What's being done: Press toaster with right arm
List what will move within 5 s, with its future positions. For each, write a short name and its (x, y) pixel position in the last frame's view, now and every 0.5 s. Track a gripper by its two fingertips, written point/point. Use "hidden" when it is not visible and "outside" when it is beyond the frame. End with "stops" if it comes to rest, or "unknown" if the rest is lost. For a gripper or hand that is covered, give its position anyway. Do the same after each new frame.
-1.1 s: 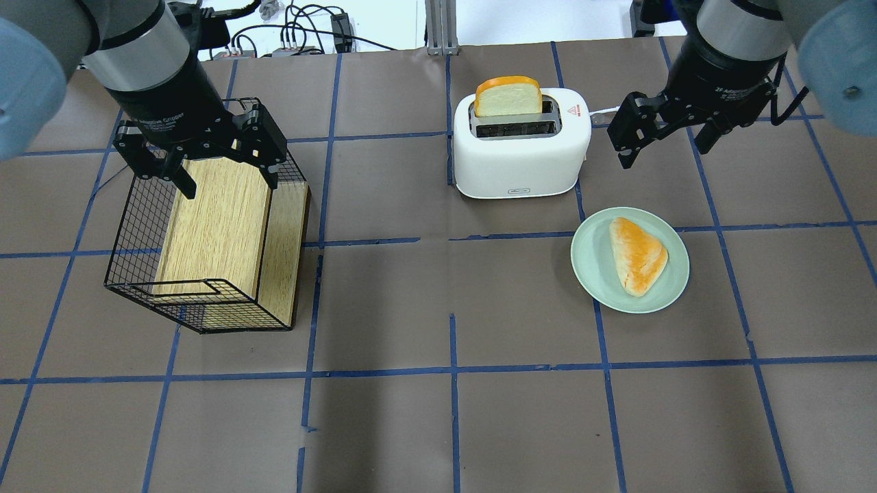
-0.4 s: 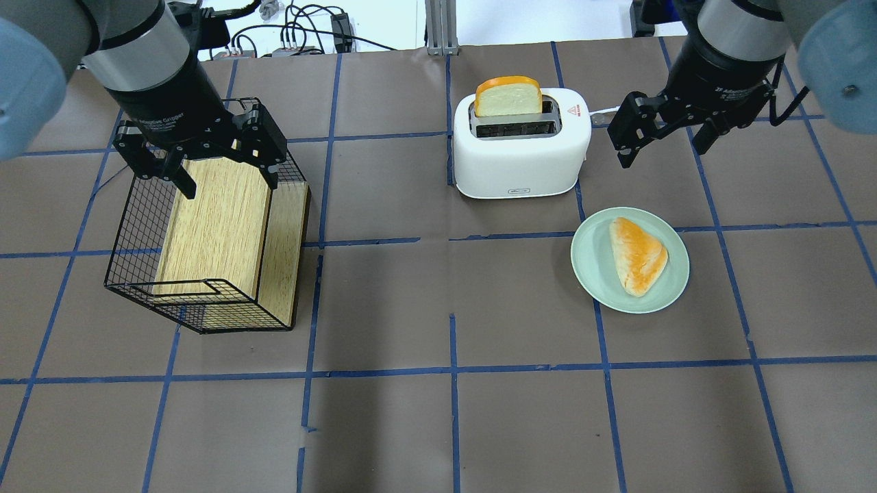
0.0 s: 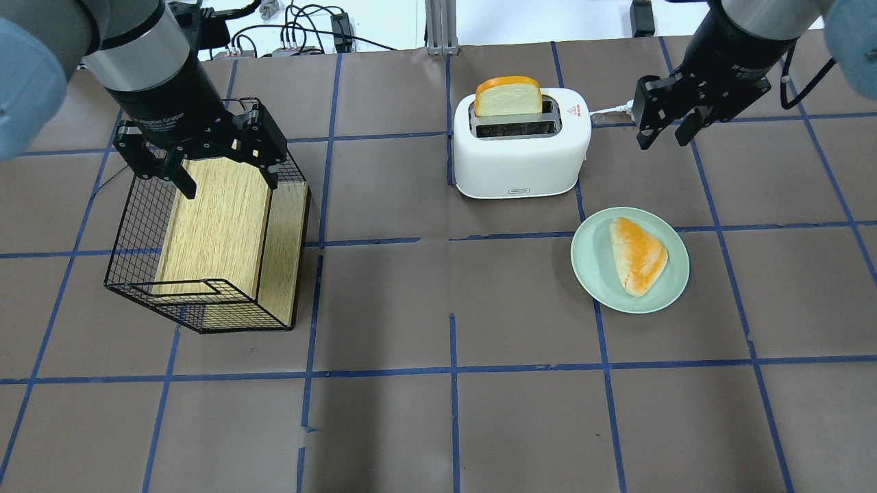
right gripper: (644, 147)/(681, 144) (661, 105)/(670, 105) (632, 106)/(637, 107) (616, 111)/(620, 112) (613, 110)/(617, 111) (607, 113)/(612, 115) (601, 116)/(605, 117) (598, 119)/(602, 120) (595, 124)/(600, 126) (591, 131)/(595, 134) (594, 124)/(598, 127)

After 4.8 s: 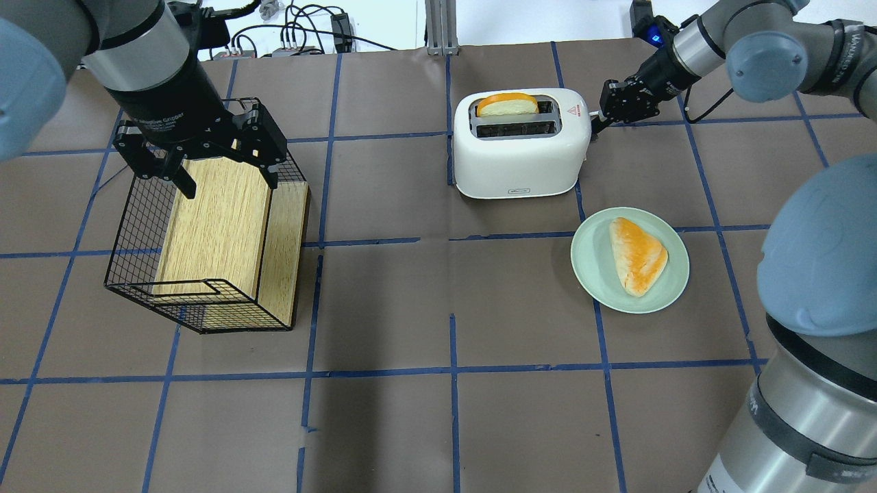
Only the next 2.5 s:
right gripper: (591, 131)/(595, 134) (602, 113)/(610, 115) (631, 86)/(664, 81) (640, 93)/(702, 82) (656, 156)/(730, 144) (664, 161)/(743, 153)

